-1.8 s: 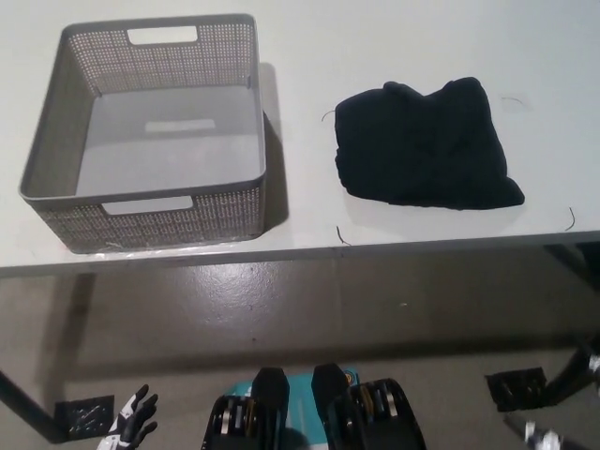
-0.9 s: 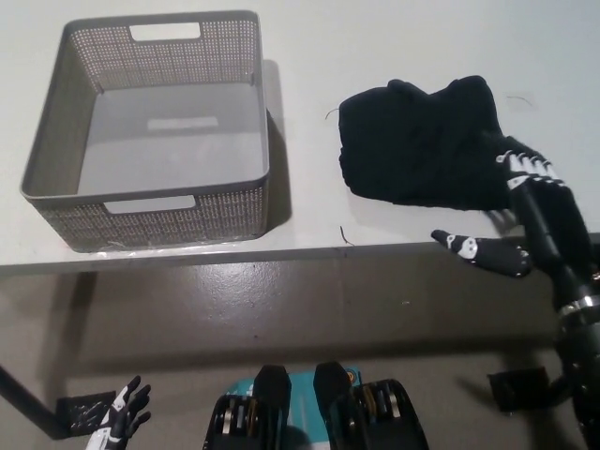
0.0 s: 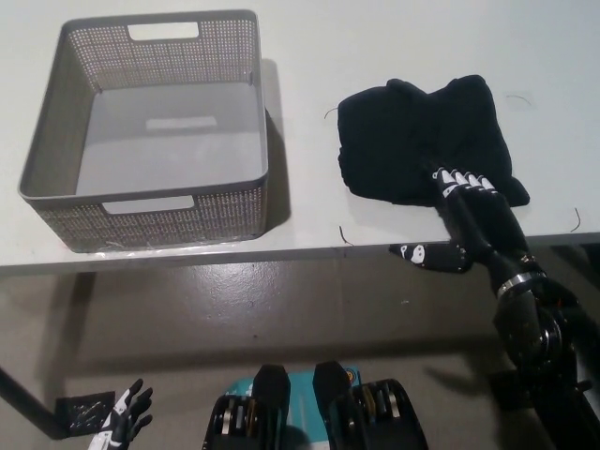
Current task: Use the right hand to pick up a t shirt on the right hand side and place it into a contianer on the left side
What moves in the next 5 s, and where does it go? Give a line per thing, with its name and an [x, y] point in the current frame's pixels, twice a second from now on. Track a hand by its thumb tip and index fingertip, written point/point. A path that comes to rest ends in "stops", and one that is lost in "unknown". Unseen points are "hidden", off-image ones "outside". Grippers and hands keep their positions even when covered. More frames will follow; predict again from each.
black folded t-shirt: [423, 146] [423, 146] [423, 146] [423, 146] [423, 146] [423, 146] [423, 146] [424, 146] [422, 147] [421, 96] [397, 28]
left hand: [150, 401]/[141, 380] [151, 404]/[142, 382] [152, 403]/[143, 382] [154, 404]/[145, 383] [157, 406]/[149, 386] [161, 408]/[153, 386] [164, 392]/[155, 371] [167, 389]/[158, 368] [172, 388]/[164, 368] [177, 389]/[170, 369] [180, 391]/[173, 371]
right hand: [390, 247]/[421, 161] [407, 234]/[441, 147] [421, 246]/[455, 169] [427, 244]/[462, 165] [420, 215]/[456, 134] [421, 208]/[456, 127] [423, 216]/[463, 145] [435, 204]/[457, 151] [451, 190]/[463, 146] [460, 111]/[475, 62] [443, 25]/[458, 3]

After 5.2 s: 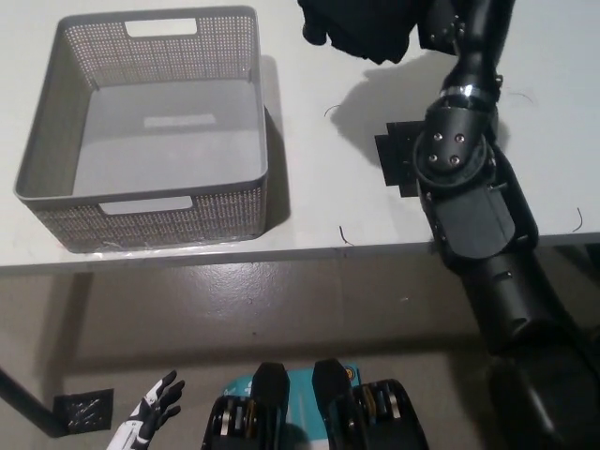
black folded t-shirt: [380, 5] [265, 19] [232, 48] [199, 84] [104, 114] [94, 131] [100, 133] stops
left hand: [180, 392]/[174, 371] [218, 385]/[214, 366] [268, 379]/[262, 360] [284, 377]/[281, 361] [287, 381]/[285, 366] [286, 385]/[284, 371] [283, 385]/[281, 371] [272, 384]/[268, 368] [235, 392]/[231, 373] [192, 399]/[185, 377] [181, 404]/[174, 382]
right hand: [432, 0]/[445, 0] [322, 0]/[336, 0] [274, 21]/[286, 0] [218, 63]/[220, 5] [122, 86]/[112, 4] [62, 111]/[82, 29] [74, 107]/[101, 19] [188, 27]/[239, 3] [325, 74]/[389, 0] [408, 288]/[454, 163] [436, 445]/[489, 371]

